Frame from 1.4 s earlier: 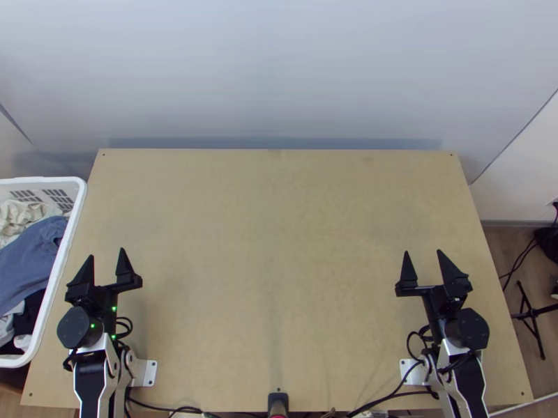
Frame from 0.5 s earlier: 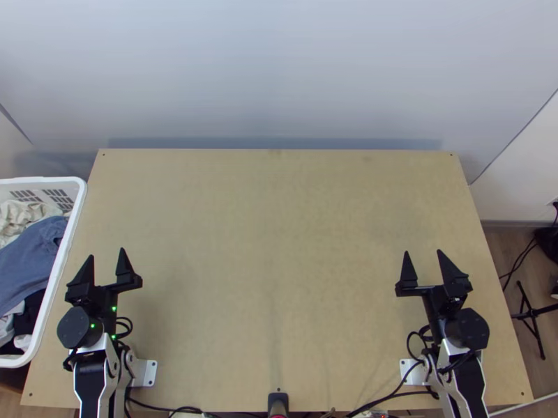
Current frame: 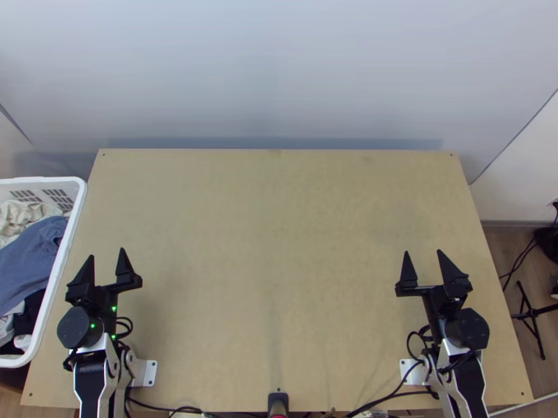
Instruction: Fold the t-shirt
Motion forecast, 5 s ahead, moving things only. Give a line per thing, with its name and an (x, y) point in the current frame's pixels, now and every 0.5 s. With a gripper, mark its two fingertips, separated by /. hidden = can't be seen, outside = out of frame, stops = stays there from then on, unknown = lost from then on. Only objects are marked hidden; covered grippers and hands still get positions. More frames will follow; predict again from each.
blue t-shirt: (26, 261) (26, 261) (26, 261) (26, 261) (26, 261) (26, 261) (26, 261) (19, 248) (11, 234) (16, 230) (53, 260)
robot's left gripper: (99, 258)/(130, 251) (93, 251)/(127, 247) (22, 211)/(64, 198) outside/(36, 210) (14, 234)/(45, 237) (31, 235)/(54, 240) (44, 237)/(60, 241) (44, 230)/(44, 230) (4, 194)/(4, 194) (12, 171)/(12, 171) (106, 197)/(106, 197)

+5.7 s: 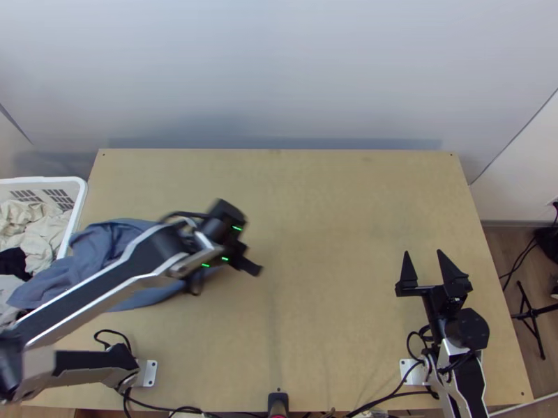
blue t-shirt: (118, 266) (173, 270) (227, 274) (229, 275) (229, 275) (229, 275) (229, 275) (229, 275) (228, 274) (222, 269) (214, 268)
robot's left gripper: (241, 247)/(241, 247) (311, 267)/(311, 267) (366, 264)/(372, 269) (323, 177)/(357, 191) (187, 204)/(210, 218) (151, 245)/(165, 253) (153, 250)/(165, 256) (161, 249)/(173, 256) (166, 236)/(166, 236) (143, 201)/(143, 201) (115, 198)/(115, 198)

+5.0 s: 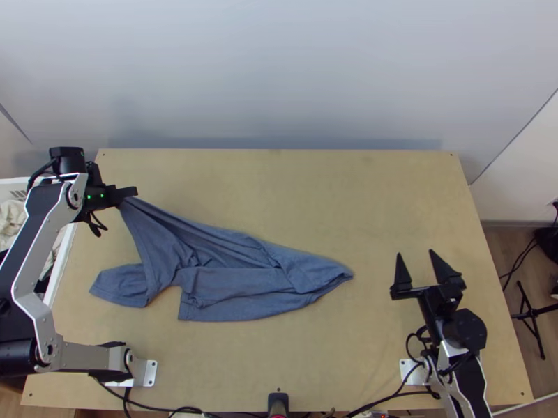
blue t-shirt: (214, 268) (214, 268) (214, 268) (214, 268) (214, 268) (214, 268) (214, 268) (214, 268) (213, 265) (209, 257) (208, 230)
robot's left gripper: (115, 198)/(115, 198) (120, 200)/(120, 200) (119, 202)/(119, 202) (118, 202)/(118, 202) (123, 205)/(123, 205) (124, 205)/(124, 205) (124, 205)/(124, 205) (125, 205)/(125, 205) (126, 205)/(126, 205) (121, 194)/(121, 194) (86, 135)/(86, 135)
robot's right gripper: (395, 254)/(429, 250) (379, 261)/(410, 252) (353, 260)/(382, 245) (339, 292)/(353, 256) (325, 310)/(328, 282) (318, 308)/(320, 291) (316, 299)/(318, 287) (313, 293)/(314, 282) (312, 285)/(312, 283) (313, 263)/(313, 263) (342, 176)/(342, 176)

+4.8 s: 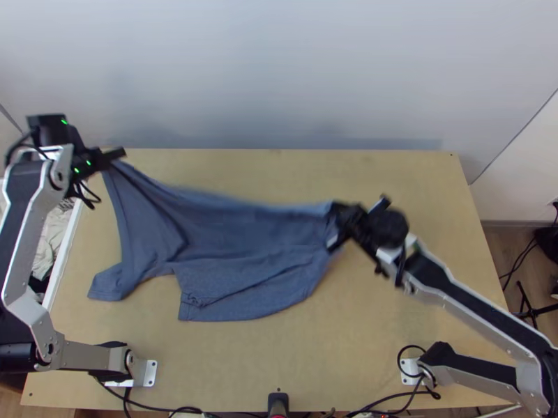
blue t-shirt: (208, 243) (210, 204) (226, 155) (255, 187) (279, 222) (277, 263) (275, 304) (273, 302) (276, 272) (278, 252) (278, 255)
robot's left gripper: (100, 158)/(100, 158) (76, 99)/(76, 99) (26, 32)/(26, 32) outside outside (98, 227)/(98, 227) (138, 229)/(138, 229) (152, 206)/(152, 206) (159, 186)/(159, 186) (163, 175)/(163, 175) (159, 180)/(159, 180)
robot's right gripper: (332, 201)/(332, 201) (345, 153)/(345, 153) (375, 50)/(376, 50) outside outside (424, 209)/(424, 209) (387, 220)/(387, 220) (379, 200)/(379, 200) (379, 180)/(379, 180) (380, 165)/(380, 165) (378, 183)/(378, 183)

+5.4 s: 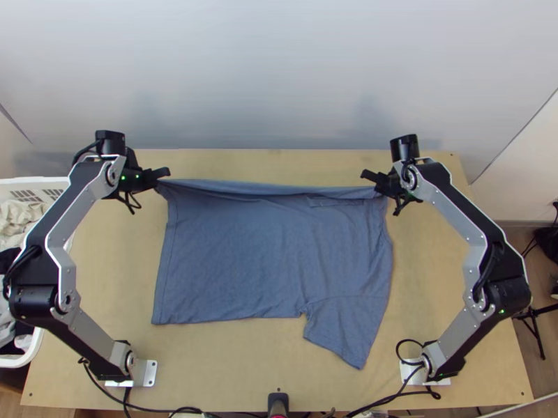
blue t-shirt: (278, 257) (278, 262) (278, 266) stops
robot's left gripper: (155, 184)/(155, 184) (153, 205)/(153, 205) (156, 224)/(156, 224) (143, 229)/(168, 226) (137, 246)/(165, 247) (135, 263)/(163, 267) (136, 273)/(164, 280) (127, 281)/(153, 293) (125, 308)/(147, 317) (146, 317)/(163, 323) (156, 317)/(156, 317)
robot's right gripper: (380, 189)/(380, 189) (383, 204)/(384, 205) (386, 226)/(386, 226) (382, 239)/(402, 247) (387, 298)/(410, 306) (381, 306)/(396, 311) (376, 311)/(390, 315) (375, 314)/(376, 314) (375, 313)/(375, 313) stops

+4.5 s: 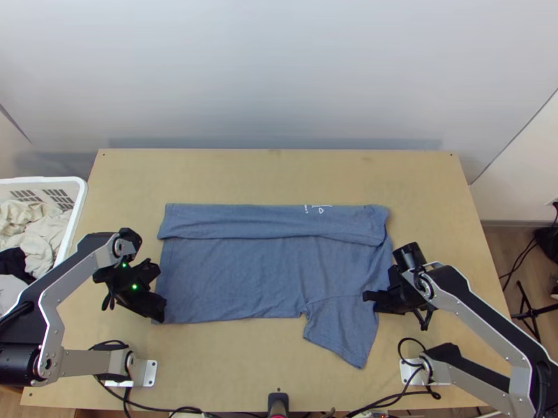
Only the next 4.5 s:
blue t-shirt: (278, 269) (278, 269) (278, 262) (278, 254) (278, 246) (276, 234) (275, 230) stops
robot's left gripper: (146, 317)/(163, 323) (156, 317)/(156, 317) (154, 294)/(154, 294) (145, 278)/(145, 278) (143, 252)/(143, 252) (147, 224)/(147, 224) (155, 205)/(155, 205) (155, 204)/(161, 203) (133, 205)/(156, 201) (151, 233)/(165, 229)
robot's right gripper: (374, 311)/(375, 311) (375, 309)/(375, 309) (376, 307)/(377, 307) (386, 293)/(386, 293) (388, 267)/(388, 267) (383, 228)/(383, 228) (375, 204)/(375, 204) (370, 197)/(374, 198) (372, 174)/(402, 181) (359, 178)/(386, 190)

